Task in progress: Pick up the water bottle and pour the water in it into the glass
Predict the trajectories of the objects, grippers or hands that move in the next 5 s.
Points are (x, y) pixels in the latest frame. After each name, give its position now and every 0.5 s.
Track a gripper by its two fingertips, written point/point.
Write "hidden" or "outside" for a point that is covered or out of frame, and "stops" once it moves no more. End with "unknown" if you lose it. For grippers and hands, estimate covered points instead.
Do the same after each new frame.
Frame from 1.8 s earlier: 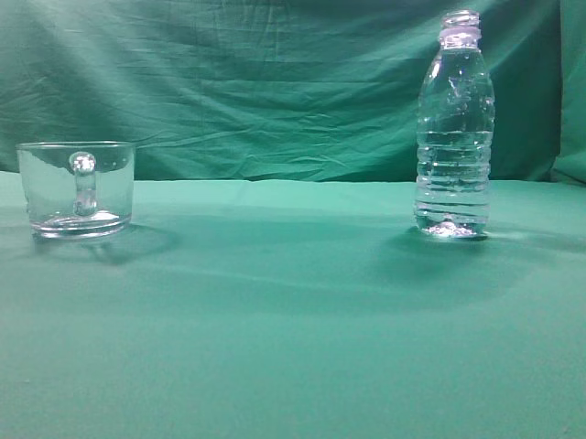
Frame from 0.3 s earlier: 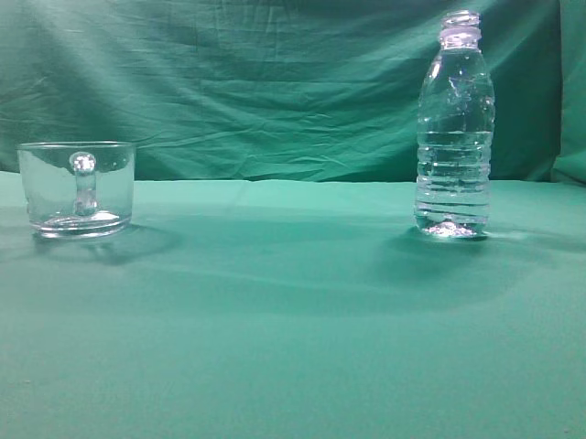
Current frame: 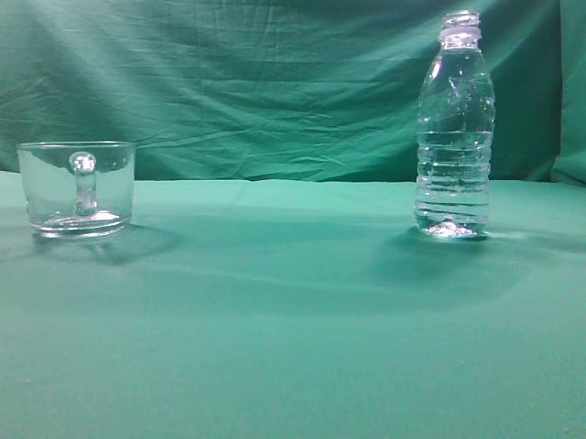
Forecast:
clear plastic water bottle: (455, 131) (455, 131) (455, 131) (455, 131) (445, 109) (433, 82) (421, 55) (328, 75) (234, 94) (191, 103) (187, 99)
robot's right gripper: outside outside (518, 10)/outside (442, 134)/(508, 141) (420, 167)/(467, 171) (427, 167)/(459, 169) (389, 89)/(415, 90) (282, 29)/(304, 21) (214, 117)/(230, 101) (201, 140)/(208, 118) (199, 132)/(197, 106)

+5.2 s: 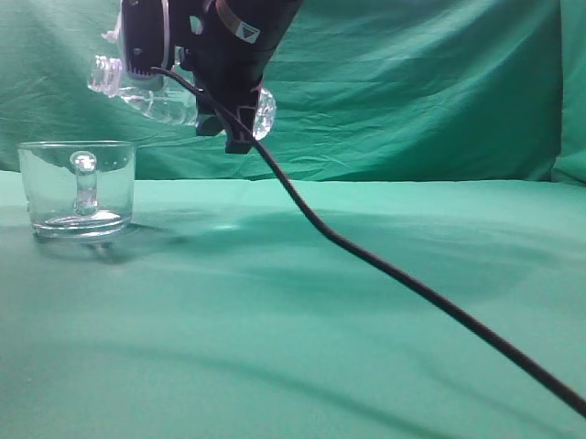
clear plastic water bottle: (186, 97) (190, 95) (194, 93) (193, 93) (193, 92) (173, 87) (229, 25) (380, 27) (431, 73) (450, 123) (452, 132)
robot's right gripper: (205, 129)/(202, 104) (214, 122)/(206, 97) (216, 121)/(207, 95) (217, 120)/(208, 95) (217, 120)/(208, 94) (176, 125)/(182, 101) (183, 23)/(210, 19) (373, 54)/(396, 61) (436, 72)/(453, 78) (427, 163)/(443, 164) (416, 165)/(444, 169)

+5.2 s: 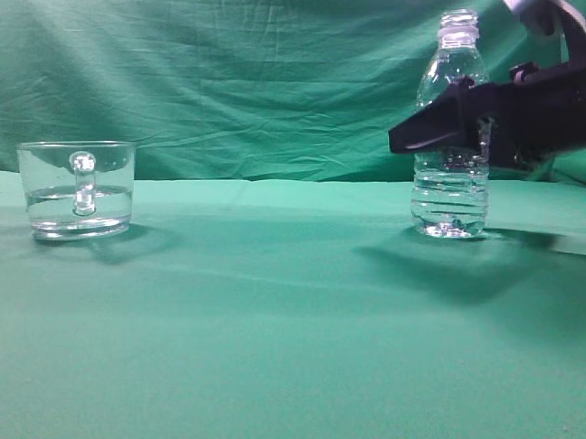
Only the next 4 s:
robot's right gripper: (413, 144)/(448, 156) outside outside stops

